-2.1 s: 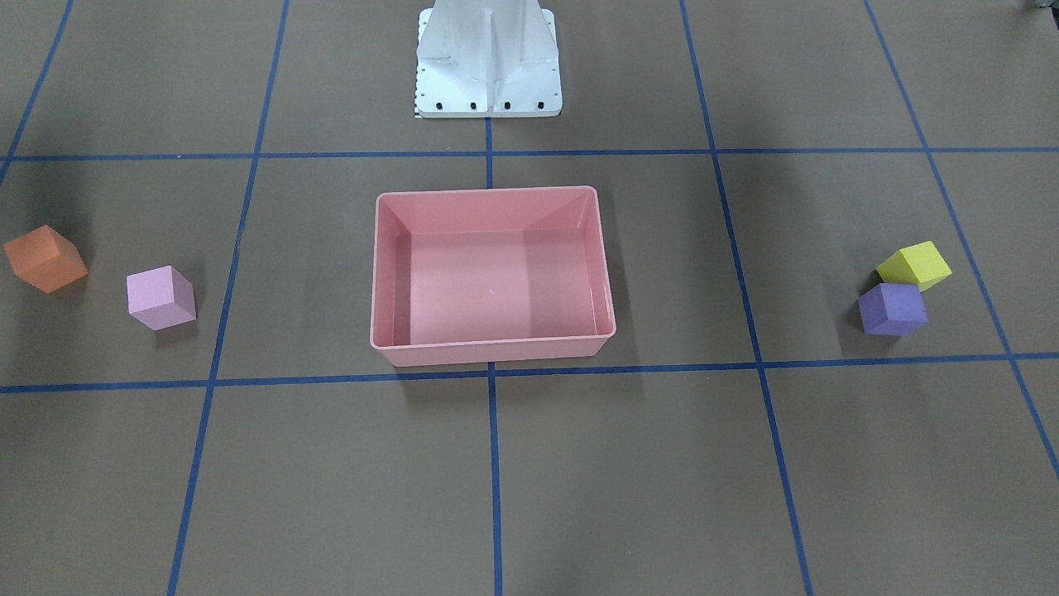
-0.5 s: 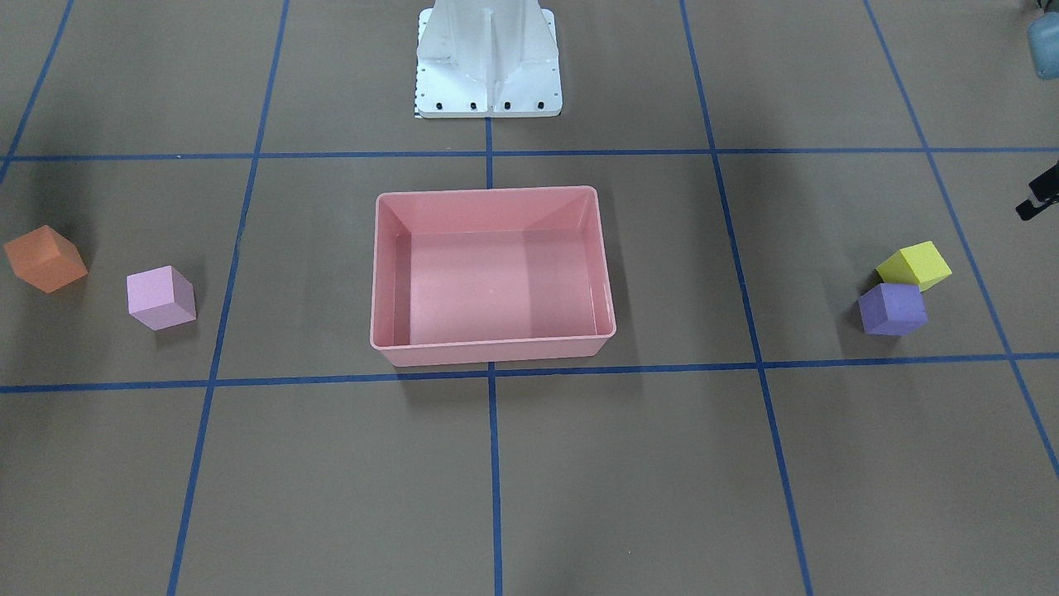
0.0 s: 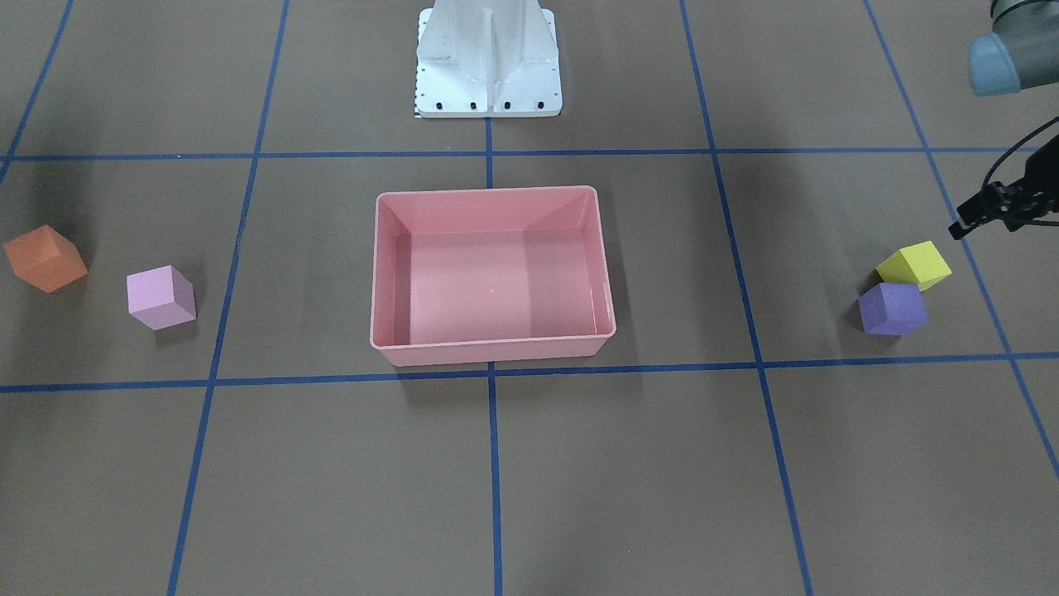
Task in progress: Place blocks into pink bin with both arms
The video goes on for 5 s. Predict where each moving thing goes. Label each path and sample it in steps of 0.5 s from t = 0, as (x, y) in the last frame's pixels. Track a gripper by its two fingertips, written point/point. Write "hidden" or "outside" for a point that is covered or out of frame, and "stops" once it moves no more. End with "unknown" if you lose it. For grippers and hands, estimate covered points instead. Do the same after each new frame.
light pink block: (161, 296) (161, 296) (161, 296) (161, 296) (161, 296) (161, 296) (161, 296) (164, 296) (172, 295) (227, 282) (297, 266)
yellow block: (913, 267) (913, 267) (913, 267) (872, 265) (793, 262) (710, 255) (617, 239) (556, 236) (541, 251) (534, 257) (530, 259)
robot's left gripper: (980, 233)/(930, 242) (958, 247)/(910, 256) (947, 260)/(900, 267) (913, 274)/(884, 278) (847, 263)/(821, 268) (726, 255)/(700, 260) (623, 231)/(593, 237) (563, 224)/(532, 230) (556, 236)/(527, 243) (588, 245)/(544, 255) (763, 265)/(716, 265)
robot's right gripper: outside outside outside (14, 260)/outside (103, 262)/(42, 274) (178, 270)/(119, 282) (184, 290)/(121, 303) (193, 286)/(131, 303) (199, 283)/(146, 298) (208, 281)/(170, 292) (309, 266)/(267, 272)

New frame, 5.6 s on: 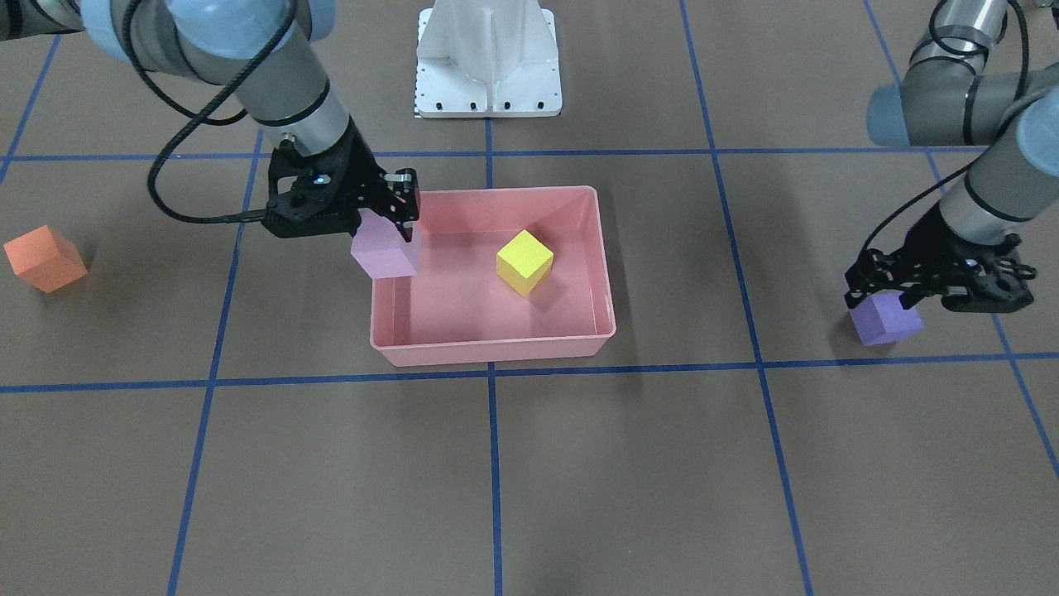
light pink block: (384, 245) (419, 239) (432, 242) (432, 251) stops
purple block: (885, 318) (885, 318) (883, 318) (880, 319) (827, 318) (752, 315) (658, 294) (563, 273) (524, 275) (522, 292) (520, 309)
robot's left gripper: (942, 317)/(890, 319) (951, 322)/(901, 328) (940, 321)/(893, 330) (916, 317)/(869, 326) (889, 320)/(856, 325) (782, 315)/(751, 323) (612, 258)/(578, 269) (549, 251)/(514, 261) (544, 270)/(510, 281) (546, 278)/(512, 289) (559, 276)/(500, 293)
robot's right gripper: (444, 233)/(405, 236) (454, 229)/(417, 231) (452, 233)/(409, 235) (457, 234)/(396, 236) (398, 230)/(334, 232) (220, 217)/(152, 225) (124, 214)/(54, 230) (87, 223)/(17, 245) (75, 237)/(8, 264) (61, 235)/outside (59, 242)/outside

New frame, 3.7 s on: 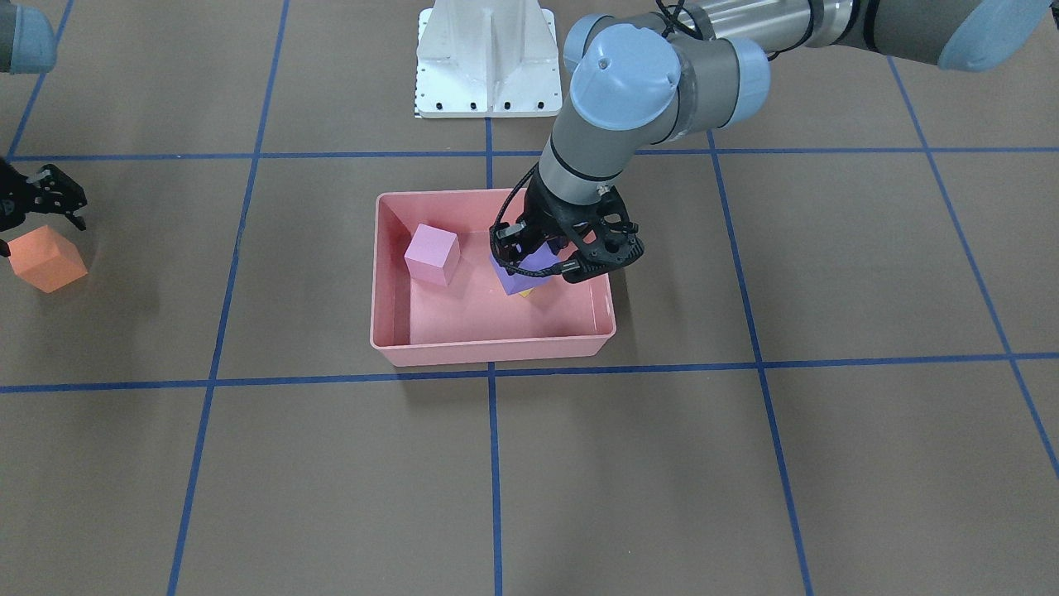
orange block: (46, 260) (46, 260) (45, 261) (45, 262) (57, 269) (70, 277) (226, 272) (319, 275) (364, 283) (409, 291) (414, 293)
purple block: (525, 265) (523, 282) (521, 299) (520, 316) stops
robot's left gripper: (545, 261)/(510, 272) (544, 274)/(510, 285) (550, 279)/(510, 292) (558, 275)/(499, 292) (558, 272)/(499, 288) (655, 244)/(596, 251) (780, 232)/(720, 234) (792, 236)/(733, 238) (794, 239)/(735, 243) (797, 240)/(738, 244) (871, 237)/(808, 237)
robot's right gripper: (81, 231)/(13, 257) (69, 239)/(3, 267) (59, 236)/outside (62, 245)/(1, 274) (65, 248)/(23, 270) (98, 263)/(59, 281) (244, 272)/(204, 282) (397, 250)/(357, 250) (423, 269)/(384, 266) (442, 281)/(384, 274) (367, 267)/(304, 260)

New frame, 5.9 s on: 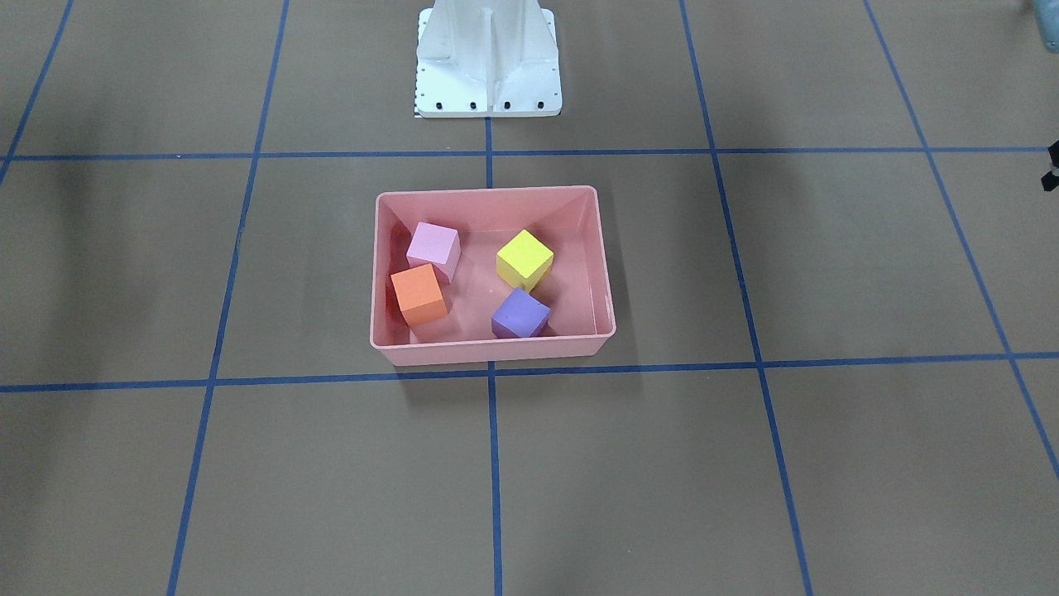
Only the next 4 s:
robot's left gripper: outside/(1056, 186) outside outside outside stops

